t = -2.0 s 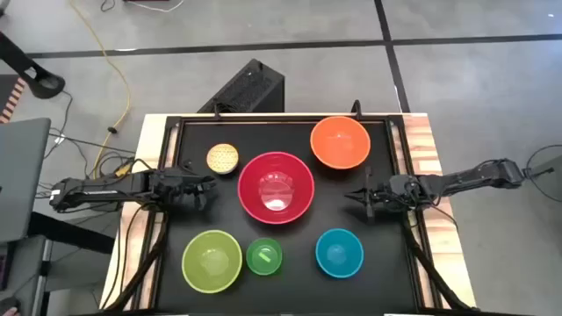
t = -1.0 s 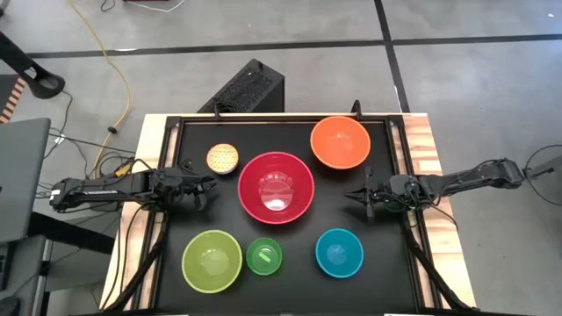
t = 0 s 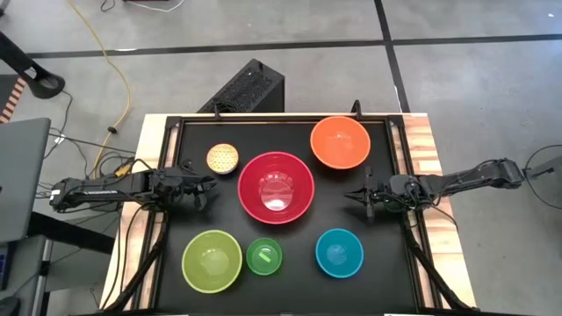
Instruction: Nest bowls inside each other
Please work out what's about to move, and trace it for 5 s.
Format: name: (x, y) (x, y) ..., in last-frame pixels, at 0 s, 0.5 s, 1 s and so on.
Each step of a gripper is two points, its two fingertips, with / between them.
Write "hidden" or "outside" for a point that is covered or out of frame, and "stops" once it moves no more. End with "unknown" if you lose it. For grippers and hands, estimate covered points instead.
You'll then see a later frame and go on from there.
orange bowl: (340, 142) (340, 142) (340, 142) (340, 142) (340, 142) (340, 142) (340, 142) (341, 140) (339, 136) (298, 169) (276, 183)
left gripper: (215, 178)/(216, 183) (216, 176)/(217, 181) (219, 171)/(220, 176) (220, 162)/(222, 167) (218, 157)/(220, 162) stops
right gripper: (343, 196)/(344, 193) (343, 196)/(344, 193) (343, 196)/(344, 193) (345, 180)/(347, 177) (350, 133)/(354, 131) (356, 140)/(366, 139) (355, 146)/(367, 143) (354, 143)/(363, 139) (356, 137)/(364, 134) (320, 169)/(327, 166) (294, 182)/(301, 177)

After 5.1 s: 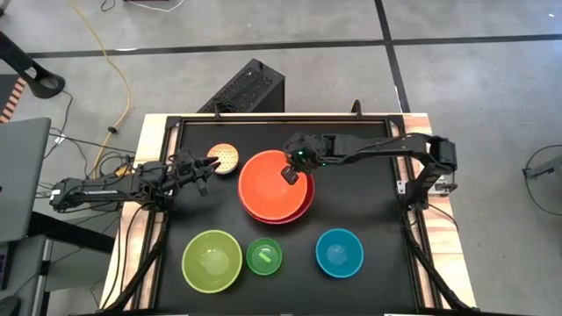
lime green bowl: (212, 262) (212, 262) (212, 262) (212, 262) (212, 262) (212, 262) (212, 262) (212, 260) (220, 264) (228, 253) (256, 199)
small translucent green bowl: (264, 256) (264, 256) (264, 256) (264, 256) (264, 256) (264, 256) (264, 256) (264, 256) (275, 254) stops
left gripper: (219, 157)/(220, 162) (219, 157)/(220, 162) (219, 157)/(220, 162) (219, 157)/(220, 162) (219, 159)/(221, 164) (221, 166)/(223, 172) stops
right gripper: (290, 183)/(297, 178) (288, 186)/(296, 180) (289, 186)/(299, 180) (289, 185)/(298, 179) (265, 208)/(268, 197) (240, 251)/(248, 245) (230, 259)/(243, 256) (231, 257)/(241, 255) (231, 261)/(240, 259) (243, 249)/(252, 248) (266, 199)/(275, 198)

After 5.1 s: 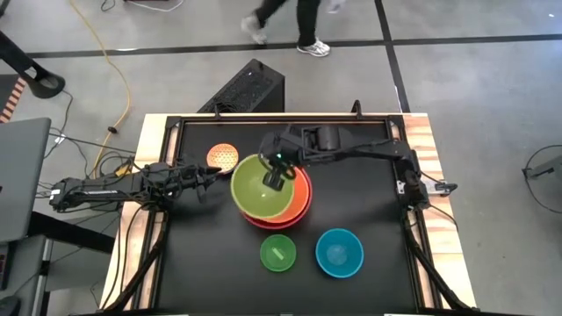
lime green bowl: (263, 186) (276, 180) (276, 188) stops
blue bowl: (339, 253) (339, 253) (339, 253) (339, 253) (339, 253) (339, 253) (339, 253) (339, 253) (339, 252) (326, 239) (303, 216)
right gripper: (271, 188)/(280, 186) (293, 178)/(301, 175) (296, 187)/(303, 183) (294, 189)/(303, 185) (293, 190)/(305, 185) (299, 203)/(310, 198) (321, 254)/(333, 251) (330, 252)/(343, 249) (337, 249)/(348, 247) (333, 240)/(341, 236) (316, 221)/(323, 216)

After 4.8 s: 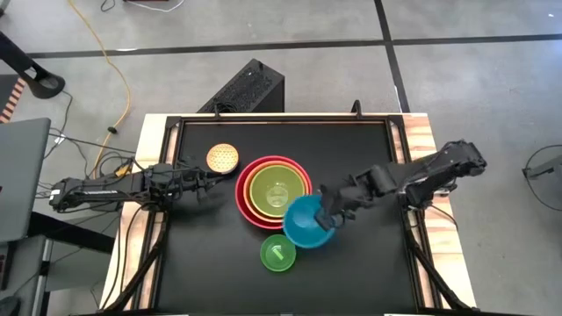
blue bowl: (309, 221) (294, 208) (278, 194) stops
right gripper: (324, 227)/(331, 222) (305, 212)/(312, 207) (286, 196)/(293, 192) (279, 195)/(287, 191) (279, 194)/(289, 190) (273, 192)/(284, 189) (254, 191)/(264, 191) (243, 181)/(253, 183) (236, 166)/(246, 168) (231, 155)/(241, 157) (234, 160)/(241, 161)

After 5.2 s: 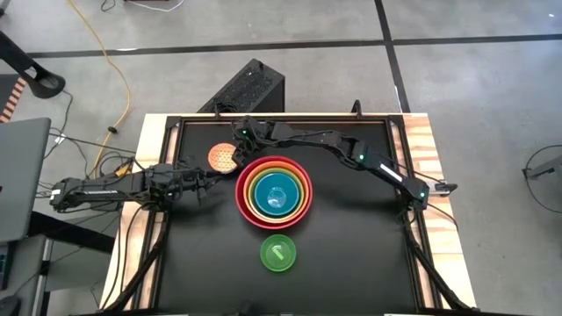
small patterned bowl: (224, 159) (229, 155) (235, 134) (255, 132) (268, 193) (274, 190) stops
right gripper: (234, 162)/(241, 162) (236, 158)/(242, 159) (243, 137)/(249, 137) (266, 137)/(272, 137) (278, 197)/(284, 195) (282, 195)/(289, 192) (281, 196)/(288, 193) (279, 197)/(288, 194) (278, 197)/(289, 193) (274, 226)/(285, 225) (283, 259)/(294, 261)

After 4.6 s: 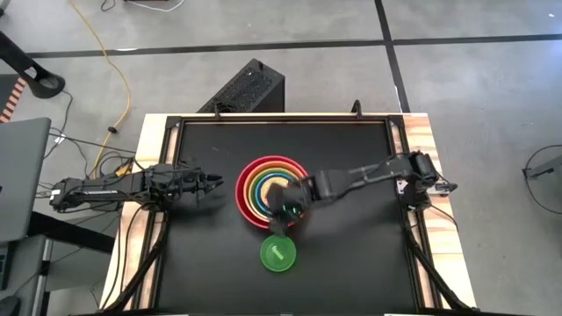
small translucent green bowl: (278, 253) (278, 253) (278, 253) (283, 261) (290, 271) (284, 237) (275, 198) (276, 195) stops
right gripper: (273, 232)/(284, 232) (285, 266)/(297, 269) (283, 262)/(295, 262) (286, 265)/(296, 264) (293, 272)/(300, 269) (291, 240)/(298, 237) (285, 204)/(292, 200) (284, 201)/(291, 197) (283, 198)/(290, 194) (282, 198)/(291, 195) (282, 201)/(293, 198)

